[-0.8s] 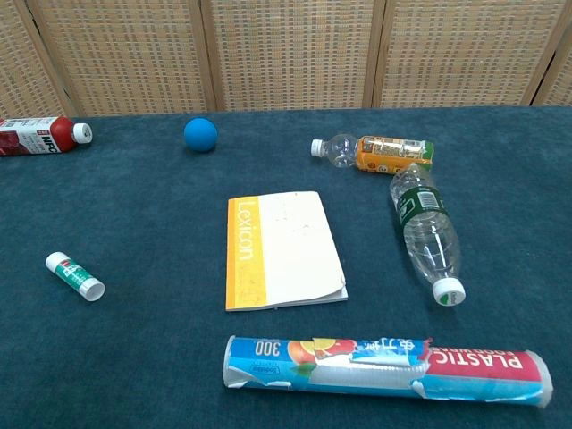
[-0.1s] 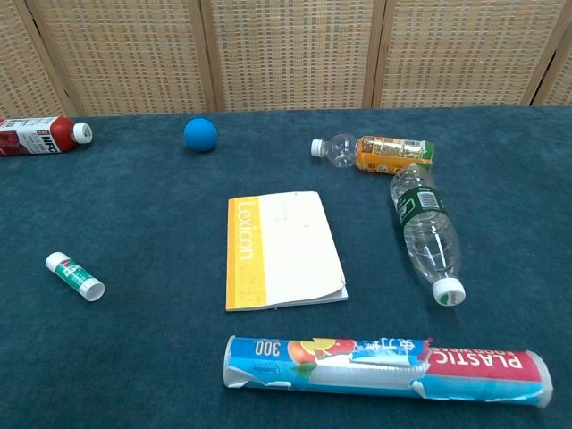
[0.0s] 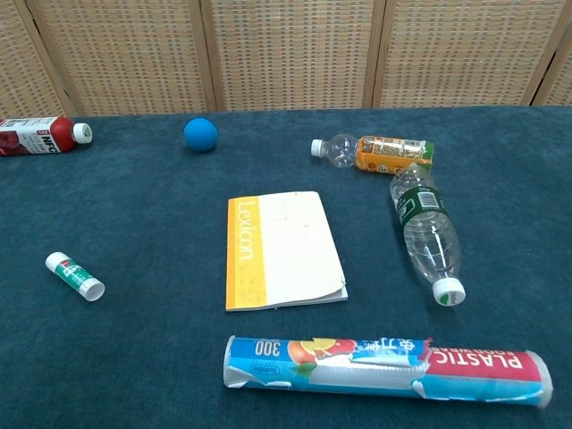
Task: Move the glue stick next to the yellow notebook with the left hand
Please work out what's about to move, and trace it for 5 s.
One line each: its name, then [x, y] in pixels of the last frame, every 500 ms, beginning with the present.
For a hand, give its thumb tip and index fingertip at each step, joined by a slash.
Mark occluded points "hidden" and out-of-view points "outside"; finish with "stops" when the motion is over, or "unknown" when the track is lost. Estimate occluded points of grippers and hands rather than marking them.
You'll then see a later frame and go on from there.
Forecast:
white and green glue stick: [75, 276] [75, 276] [75, 276] [75, 276] [75, 276] [75, 276] [69, 281] [67, 277] [97, 245] [142, 229] [181, 235]
left robot hand: outside outside outside outside [6, 278]/[43, 244] [25, 284]/[67, 254] [45, 290]/[77, 267] [55, 285]/[76, 267] [85, 253]/[105, 236] [130, 235]/[151, 220] [169, 239]/[190, 225]

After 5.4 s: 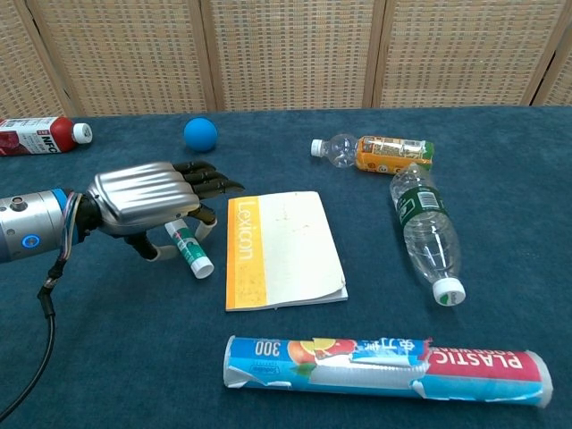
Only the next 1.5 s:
white and green glue stick: [189, 248] [211, 248] stops
left robot hand: [178, 251]/[198, 237] [188, 242]/[235, 218] [171, 226]/[224, 168] [40, 232]/[80, 139]

